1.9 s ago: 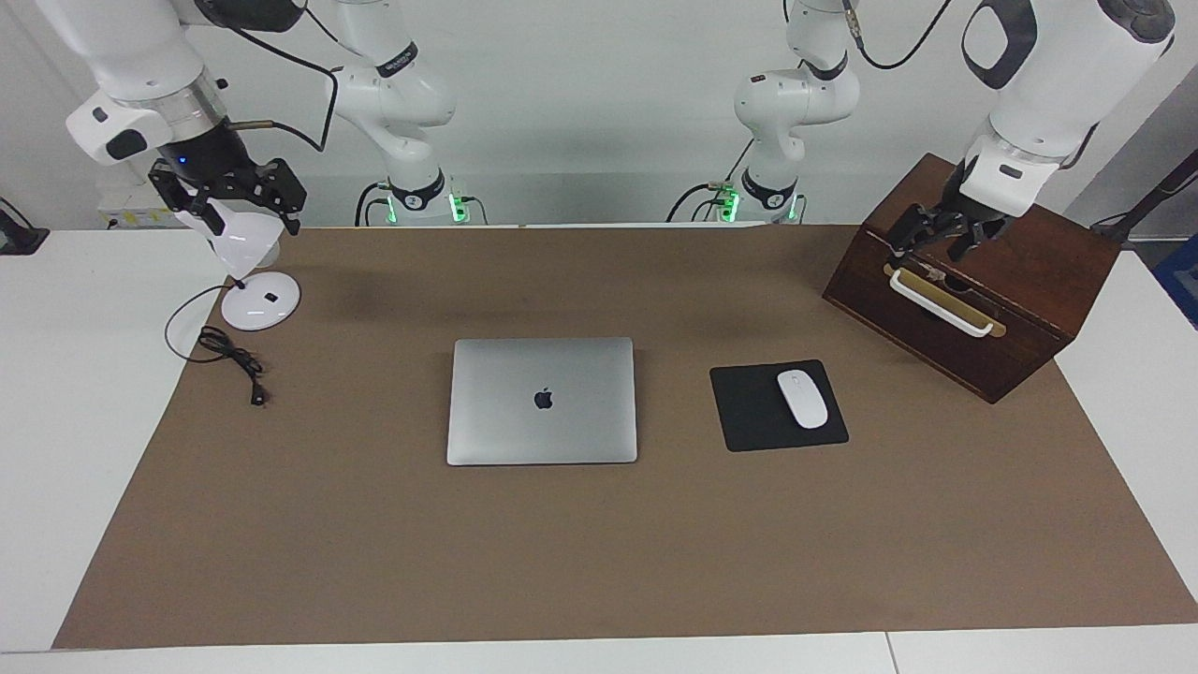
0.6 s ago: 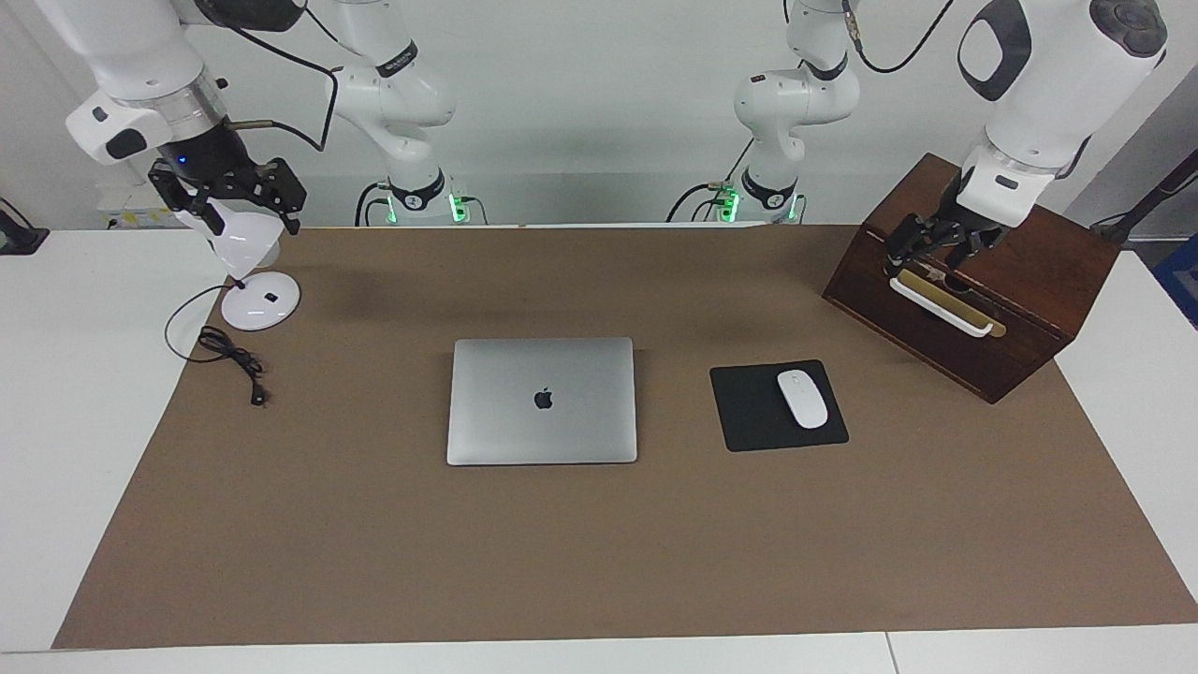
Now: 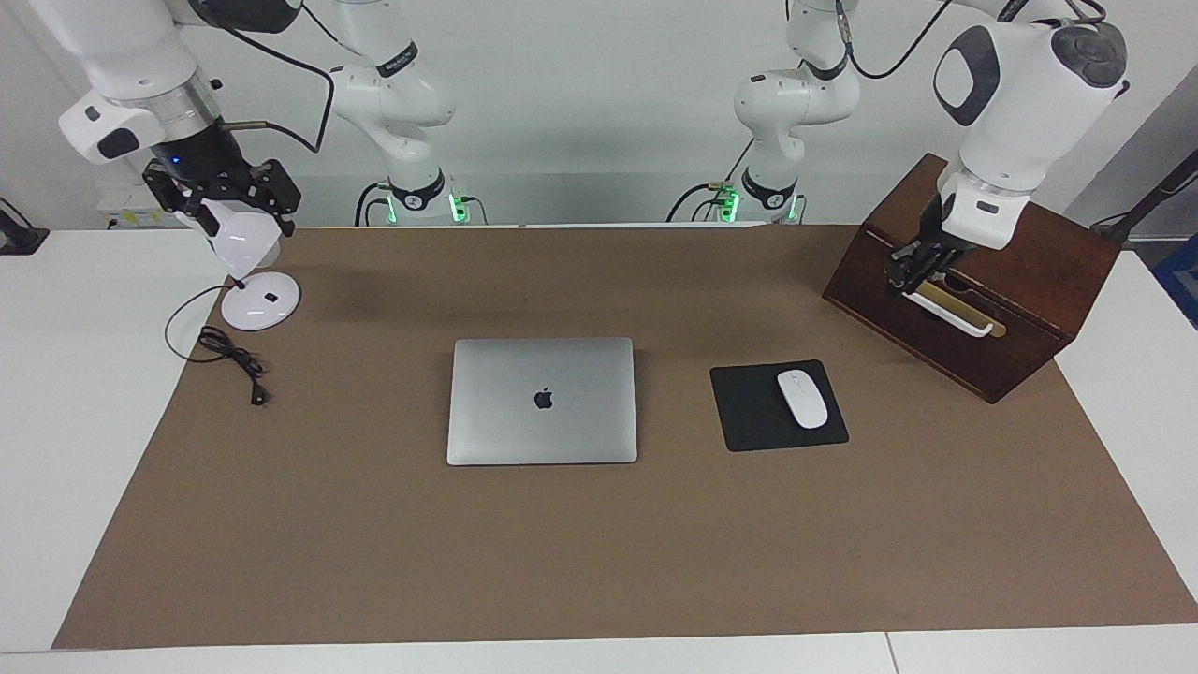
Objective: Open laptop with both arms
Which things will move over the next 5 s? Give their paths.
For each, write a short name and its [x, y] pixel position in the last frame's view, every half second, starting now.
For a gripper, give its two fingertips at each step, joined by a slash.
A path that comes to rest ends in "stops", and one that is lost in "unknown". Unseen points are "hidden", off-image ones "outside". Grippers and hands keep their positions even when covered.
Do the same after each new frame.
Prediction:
robot's left gripper: [893, 294]/[905, 290] [848, 297]/[848, 297] [790, 303]/[790, 303] [761, 327]/[761, 327] [727, 336]/[727, 335] [679, 347]/[679, 347] [663, 353]/[662, 352] [642, 355]/[642, 355] [632, 362]/[632, 362] [625, 365]/[625, 364] [617, 365]/[617, 365]
robot's right gripper: [216, 232]/[286, 233] [233, 296]/[302, 292] [323, 362]/[384, 357] [421, 387]/[467, 388] [503, 384]/[531, 387] [520, 344]/[542, 351] [523, 308]/[545, 319] [527, 294]/[551, 307] [516, 307]/[539, 321] [481, 337]/[504, 350] [482, 337]/[505, 350]

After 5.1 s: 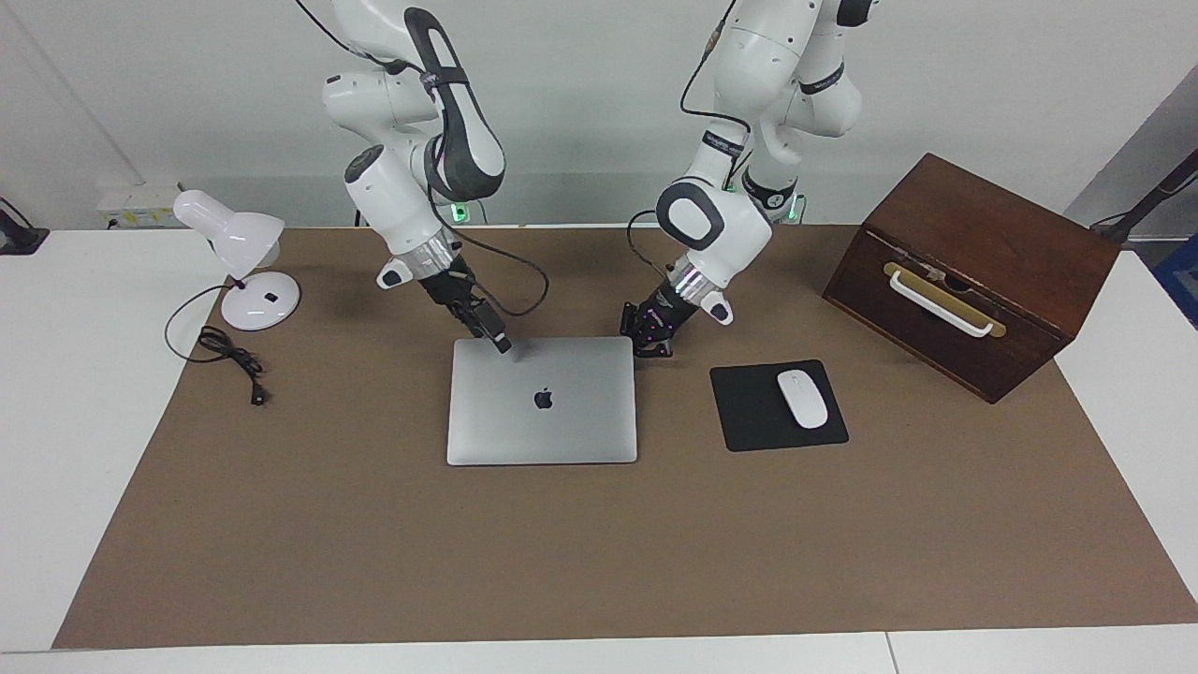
robot's right gripper: [482, 337]/[505, 350] [482, 337]/[505, 350] [482, 338]/[506, 350] [483, 338]/[506, 351] [484, 345]/[508, 357] [486, 356]/[509, 367] [481, 359]/[503, 369] [474, 368]/[495, 377] [460, 382]/[478, 390] [456, 397]/[474, 407] [455, 411]/[473, 422]

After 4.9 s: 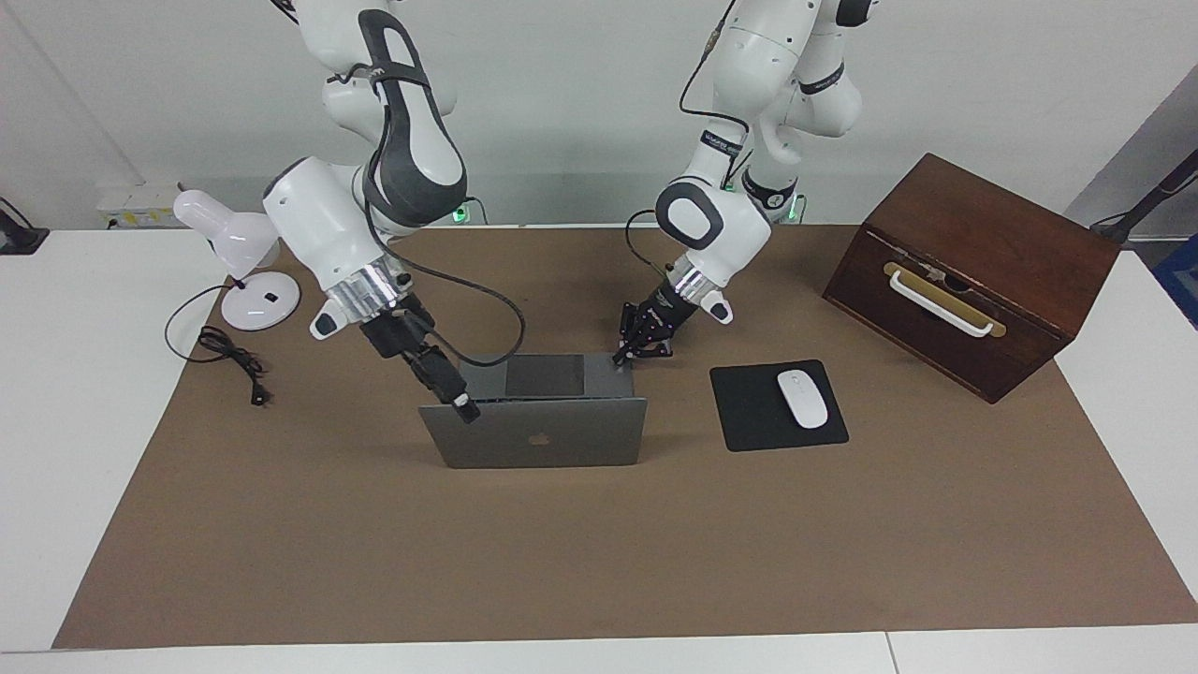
robot's left gripper: [617, 365]/[617, 365] [617, 365]/[617, 365] [617, 365]/[617, 365] [618, 367]/[618, 367] [624, 377]/[624, 377] [666, 394]/[665, 394] [763, 415]/[763, 415] [898, 432]/[898, 432] [935, 431]/[935, 430] [943, 388]/[943, 388] [933, 336]/[933, 336]
robot's right gripper: [455, 408]/[473, 418] [450, 419]/[467, 431] [460, 404]/[479, 416] [462, 343]/[478, 353] [415, 283]/[431, 285] [360, 246]/[389, 243] [310, 242]/[364, 239] [255, 241]/[323, 240] [245, 244]/[313, 245] [251, 248]/[318, 250] [239, 249]/[310, 246]

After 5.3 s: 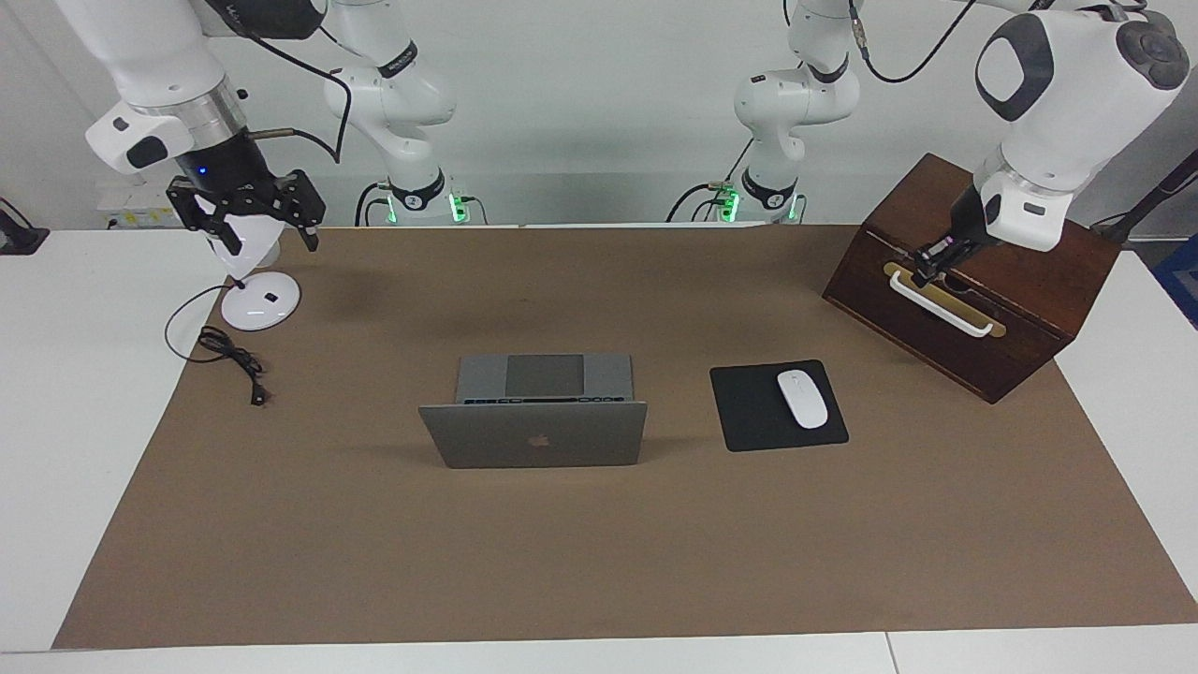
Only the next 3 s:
robot's left gripper: [921, 283]/[922, 282] [881, 279]/[906, 269] [865, 281]/[913, 264] [872, 293]/[917, 276] [870, 271]/[919, 256] [858, 264]/[908, 250] [879, 254]/[931, 240]

